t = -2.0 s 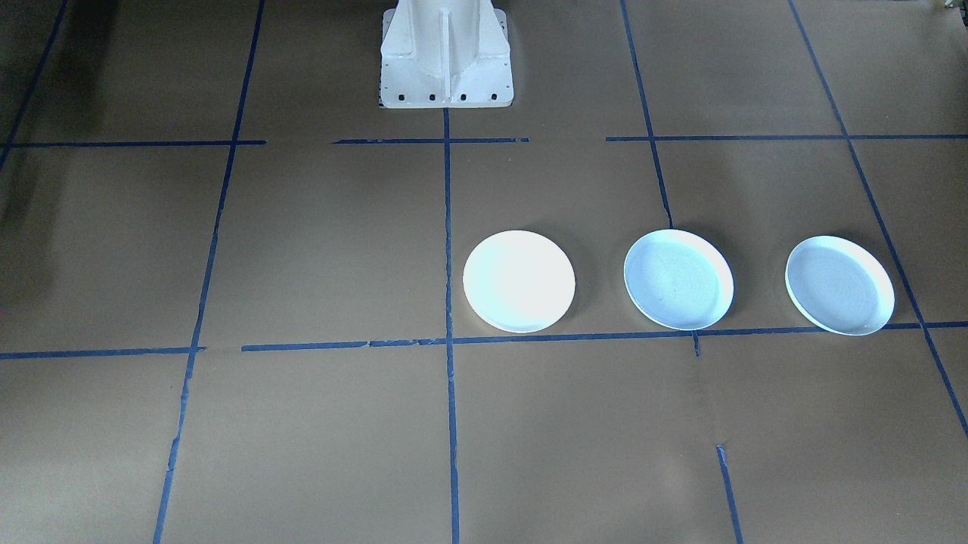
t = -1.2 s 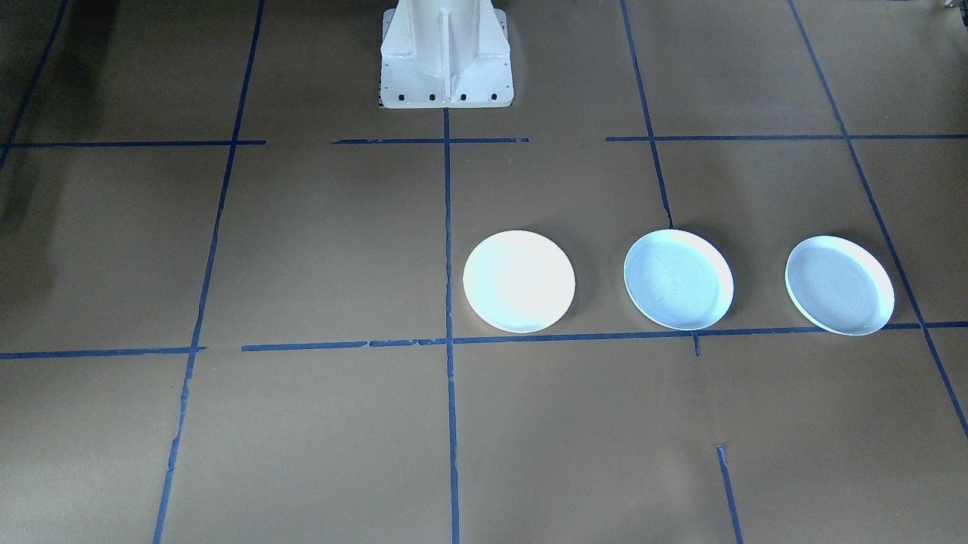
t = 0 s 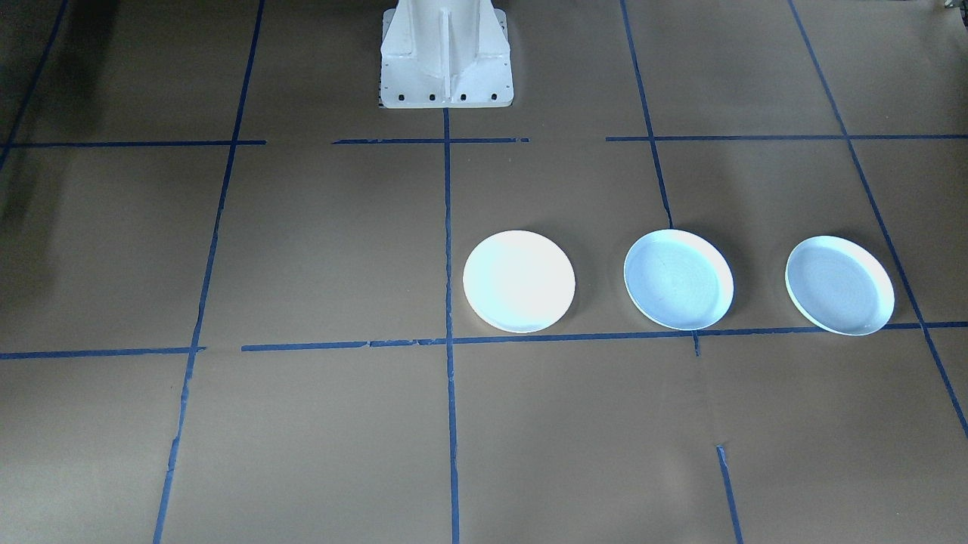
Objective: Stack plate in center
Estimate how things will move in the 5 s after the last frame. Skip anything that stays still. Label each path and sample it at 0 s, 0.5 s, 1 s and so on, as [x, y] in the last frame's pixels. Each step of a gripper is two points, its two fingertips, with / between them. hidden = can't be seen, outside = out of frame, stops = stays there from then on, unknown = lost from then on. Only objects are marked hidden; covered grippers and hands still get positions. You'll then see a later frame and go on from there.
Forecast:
pale blue plate: [839, 284] [839, 284] [839, 284] [839, 284] [839, 284] [835, 280] [830, 275] [772, 270] [724, 267] [695, 265] [679, 267]
black gripper: outside outside [912, 281]/[909, 291] [894, 280]/[892, 289] [876, 280]/[876, 287] [875, 277]/[876, 285] [876, 275]/[877, 283] [818, 270]/[821, 278] [771, 267]/[774, 274] [741, 265]/[743, 272] [725, 265]/[726, 272]

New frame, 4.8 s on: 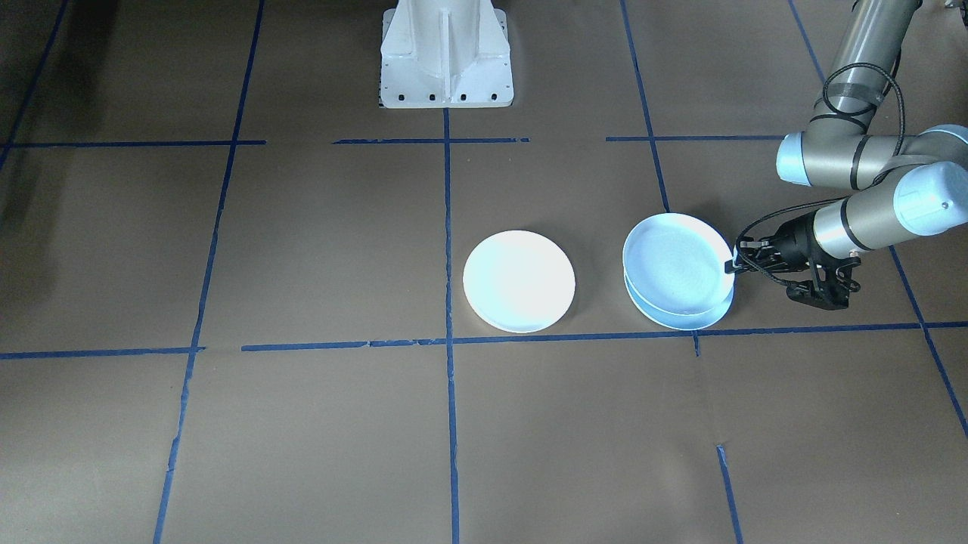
white plate: [519, 281] [519, 281] [519, 281] [519, 281] [519, 281] [519, 281] [519, 281] [519, 281] [535, 287] [579, 302] [624, 309]
black gripper: [724, 264]/[726, 270] [725, 267]/[727, 273] [726, 269]/[727, 276] [712, 268]/[714, 278] [672, 273]/[672, 284] [622, 273]/[622, 285] [572, 270]/[573, 282] [555, 268]/[557, 278] [571, 274]/[574, 282] [624, 292]/[627, 300] [674, 301]/[676, 309]

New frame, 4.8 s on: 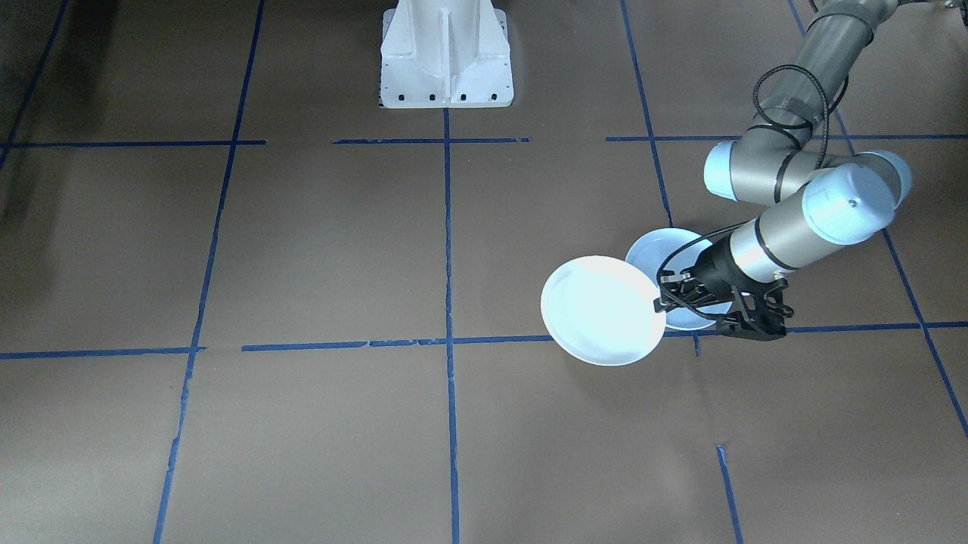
white plate: [603, 310] [648, 307] [680, 303] [689, 296] [694, 283] [692, 278] [687, 278] stops
black gripper: [653, 302]/[656, 310] [698, 299]/[700, 307] [730, 296]/[732, 303] [739, 288]/[741, 296] [743, 276]/[744, 284] [765, 270]/[766, 279] [797, 267]/[798, 277] [829, 265]/[830, 275] outside outside outside

